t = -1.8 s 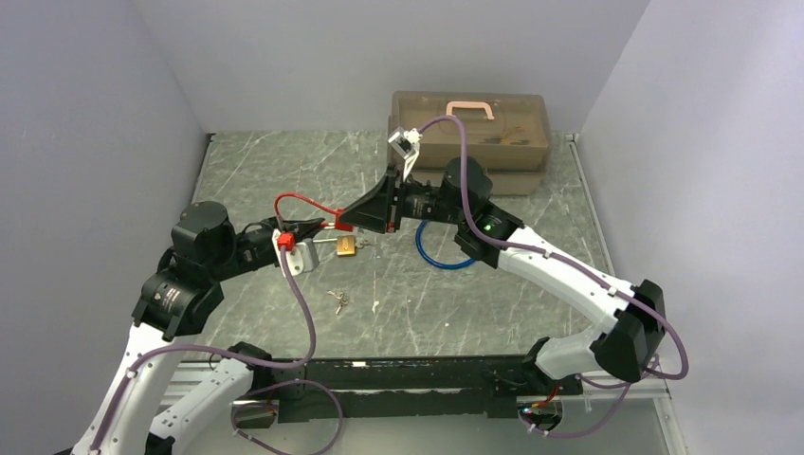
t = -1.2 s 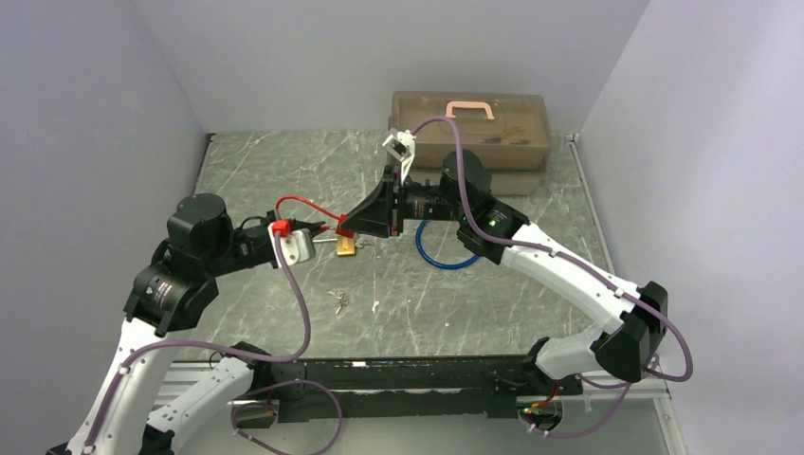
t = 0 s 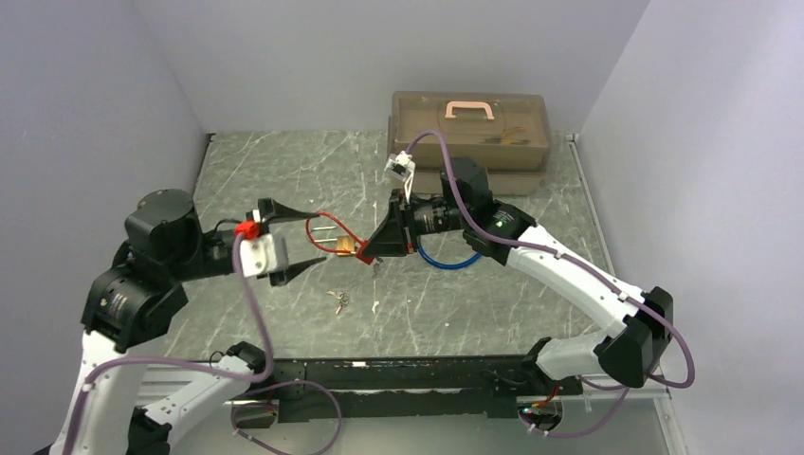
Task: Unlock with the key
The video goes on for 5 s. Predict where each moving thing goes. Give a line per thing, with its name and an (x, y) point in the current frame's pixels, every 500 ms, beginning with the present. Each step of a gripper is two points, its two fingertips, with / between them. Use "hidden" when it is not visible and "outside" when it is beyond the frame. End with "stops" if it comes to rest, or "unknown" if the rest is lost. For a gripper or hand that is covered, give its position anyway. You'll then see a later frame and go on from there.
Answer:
red cable lock: (339, 236) (329, 241) (333, 244) (343, 249) (347, 239) (339, 224) (338, 224) (335, 220) (328, 210) (329, 201) (328, 200)
robot's left gripper: (320, 217)/(327, 255) (343, 224)/(337, 274) (344, 221)/(337, 256) (345, 242)/(344, 243) (349, 237)/(349, 238) (330, 217)/(331, 219) (334, 222)/(334, 223) (335, 224)/(335, 225) (324, 189)/(337, 246) (336, 188)/(345, 239) (333, 182)/(341, 213)
robot's right gripper: (363, 251)/(364, 248) (350, 250)/(350, 247) (349, 256)/(349, 253) (357, 250)/(357, 246) (366, 244)/(366, 238) (382, 233)/(385, 210) (353, 245)/(353, 197) (340, 225)/(340, 219) (342, 207)/(345, 200) (341, 194)/(344, 192) (337, 199)/(339, 198)

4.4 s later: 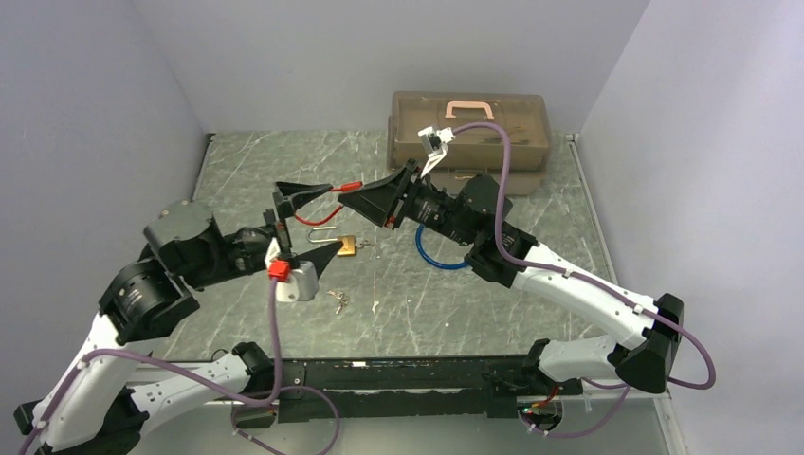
red cable lock: (329, 201) (329, 200) (320, 201) (326, 215) (333, 211) (366, 175) (368, 176) (361, 190) (361, 200) (369, 212) (375, 221)
robot's left gripper: (334, 188)/(344, 241) (332, 177)/(342, 214) (334, 203)/(335, 206) (339, 221)/(339, 224) (312, 201)/(321, 250) (324, 234)/(321, 286) (311, 214)/(319, 264) (258, 185)/(290, 213) (267, 211)/(296, 237) (270, 218)/(298, 244) (271, 224)/(299, 249)
robot's right gripper: (341, 194)/(344, 192) (337, 200)/(339, 199) (338, 205)/(340, 204) (346, 224)/(348, 222) (365, 208)/(366, 206) (380, 180)/(383, 178) (399, 176)/(403, 175) (373, 211)/(377, 210) (385, 197)/(388, 199) (396, 213)/(403, 216) (384, 227)/(409, 234)

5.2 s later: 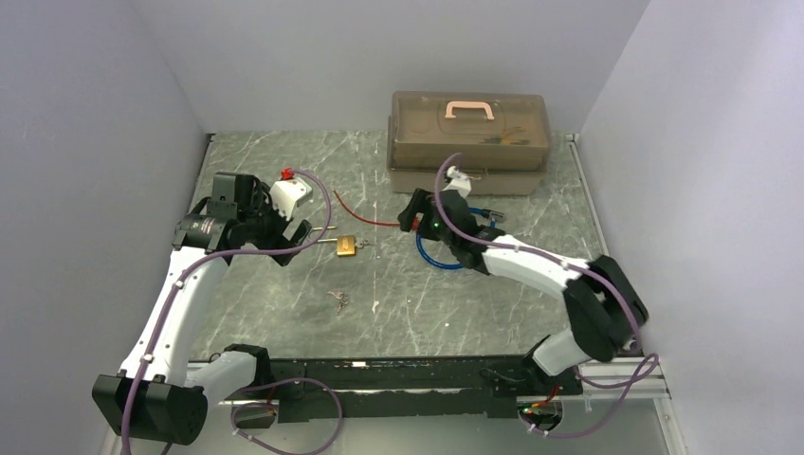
small bunch of keys: (338, 300) (338, 300) (338, 300) hidden hidden (350, 293) (358, 271) (353, 267) (355, 264) stops
robot's left gripper: (272, 224)/(299, 250) (275, 232)/(301, 258) (271, 236)/(297, 260) (258, 236)/(287, 257) (258, 234)/(288, 256) (266, 235)/(292, 258) (291, 233)/(301, 277) (328, 228)/(334, 275) (344, 246)/(346, 279) (344, 245)/(343, 263) (343, 247)/(342, 257)
robot's right gripper: (401, 216)/(428, 223) (431, 270)/(454, 272) (349, 289)/(367, 273) (329, 302)/(342, 285) (341, 297)/(343, 293) (355, 297)/(355, 296) (359, 267)/(359, 267) (348, 258)/(349, 257) (363, 263)/(363, 263) (363, 263)/(363, 263) (357, 255)/(357, 255)

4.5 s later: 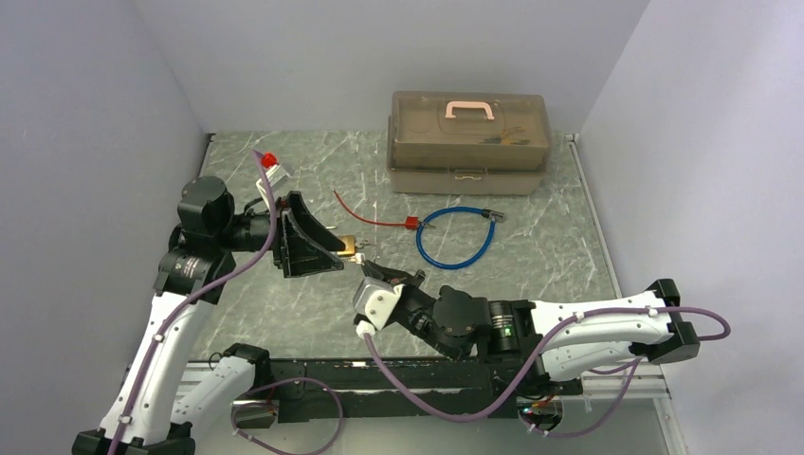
small bunch of keys: (357, 261) (353, 259) (349, 256) (347, 253) (348, 257) (343, 260) (342, 266) stops
robot's left gripper: (343, 246)/(342, 263) (343, 247)/(342, 257) (341, 251)/(341, 251) (342, 245)/(342, 245) (338, 253)/(338, 253) (336, 255)/(336, 255) (336, 266)/(336, 266) (335, 268)/(335, 268) (335, 264)/(335, 264) stops
robot's right gripper: (363, 262)/(363, 262) (356, 255)/(356, 255) (351, 255)/(351, 254) (358, 238)/(372, 210) (357, 267)/(359, 243) (346, 266)/(347, 252) (342, 250)/(342, 245) (348, 259)/(346, 244) (348, 256)/(346, 248) (341, 257)/(341, 253) (340, 254)/(339, 244)

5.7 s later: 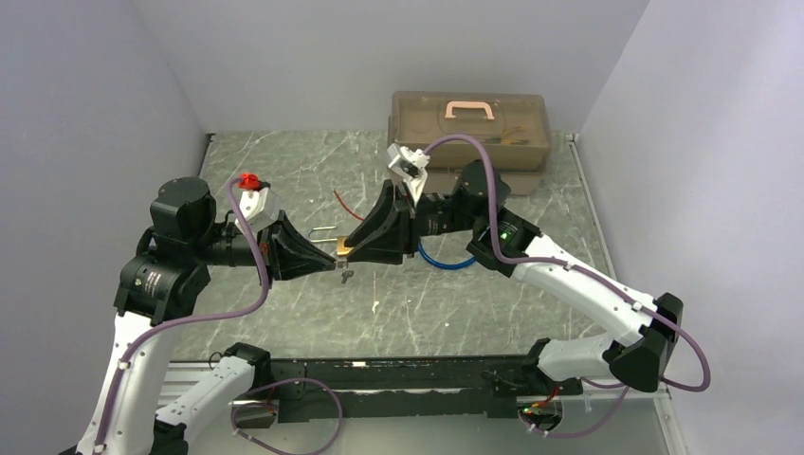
red cable lock: (381, 220) (381, 220) (381, 220) (381, 220) (381, 220) (381, 220) (381, 220) (375, 223) (368, 232) (374, 236) (374, 236)
small bunch of keys: (344, 270) (344, 269) (345, 268) (358, 270) (431, 247) (483, 225) (498, 213) (496, 212) (490, 213) (488, 210) (496, 204)
blue cable lock: (457, 238) (457, 238) (457, 238) (457, 238) (457, 238) (457, 238) (457, 238) (449, 249) (426, 280) (415, 295) (413, 292)
robot's left gripper: (335, 263)/(335, 263) (335, 261)/(335, 261) (335, 260)/(335, 260) (334, 226)/(336, 269) (360, 202)/(374, 230) (424, 229)/(434, 253) (443, 233)/(447, 262) (431, 245)/(432, 260) (396, 292)/(391, 316) (426, 229)/(426, 258) (434, 254)/(432, 276)
robot's right gripper: (346, 257)/(344, 245) (338, 261)/(338, 260) (339, 260)/(339, 260) (353, 262)/(353, 262) (440, 229)/(440, 228) (492, 218)/(493, 218) (502, 211)/(502, 211) (498, 209)/(499, 209) (493, 208)/(493, 208) (488, 204)/(489, 204) (499, 197)/(500, 197)

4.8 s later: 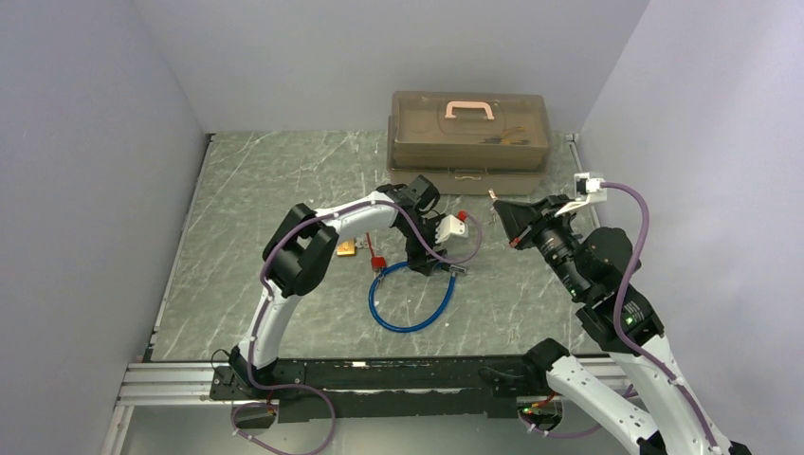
small bunch of keys: (494, 206) (502, 200) (510, 195) (489, 192) (439, 205) (420, 230) (405, 242) (401, 240) (398, 238) stops
blue cable lock: (415, 295) (409, 284) (404, 273) (374, 274) (328, 275) (328, 250) (334, 239) stops
robot's left gripper: (431, 253)/(429, 276) (443, 268)/(441, 278) (438, 267)/(438, 267) (395, 235)/(395, 235) (327, 250)/(327, 250) (343, 225)/(343, 225) (343, 214)/(343, 214) stops
robot's right gripper: (496, 199)/(496, 199) (505, 194)/(505, 194) (510, 192)/(511, 192) (504, 179)/(504, 179) (435, 205)/(435, 205) (412, 220)/(412, 220) (404, 233)/(404, 232) (401, 228)/(401, 228) (396, 227)/(396, 227) stops

